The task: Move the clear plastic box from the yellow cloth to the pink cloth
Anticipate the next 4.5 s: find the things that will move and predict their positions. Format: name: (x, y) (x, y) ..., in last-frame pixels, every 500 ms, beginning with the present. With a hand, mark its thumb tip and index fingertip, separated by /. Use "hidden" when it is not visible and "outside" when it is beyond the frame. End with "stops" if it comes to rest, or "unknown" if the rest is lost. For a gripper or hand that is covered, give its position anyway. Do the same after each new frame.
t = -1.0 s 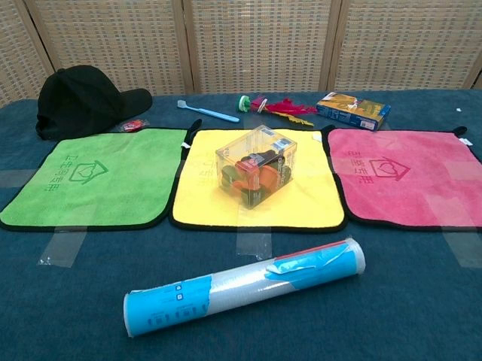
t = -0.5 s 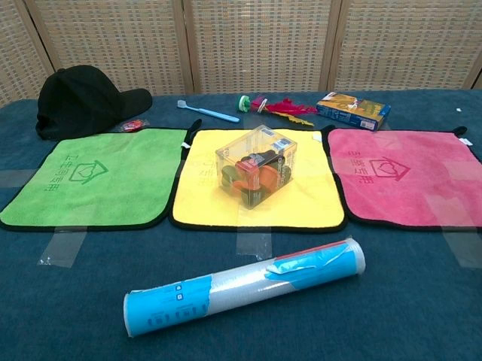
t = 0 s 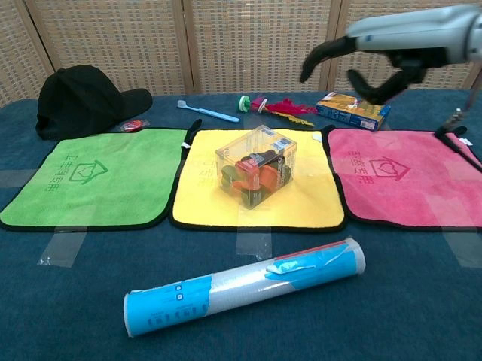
clear plastic box: (256, 166) (256, 166) (256, 166) (258, 165) (303, 158) (355, 153) (398, 148) (411, 147) (406, 147) (406, 147)
five-fingered robot hand: (351, 73)/(302, 80) (209, 99)/(181, 109) (197, 148)/(180, 165) (221, 164)/(212, 183) (271, 160)/(267, 180) (323, 149)/(317, 168) (365, 142)/(359, 161) (385, 143)/(358, 140) (397, 138)/(331, 81) outside

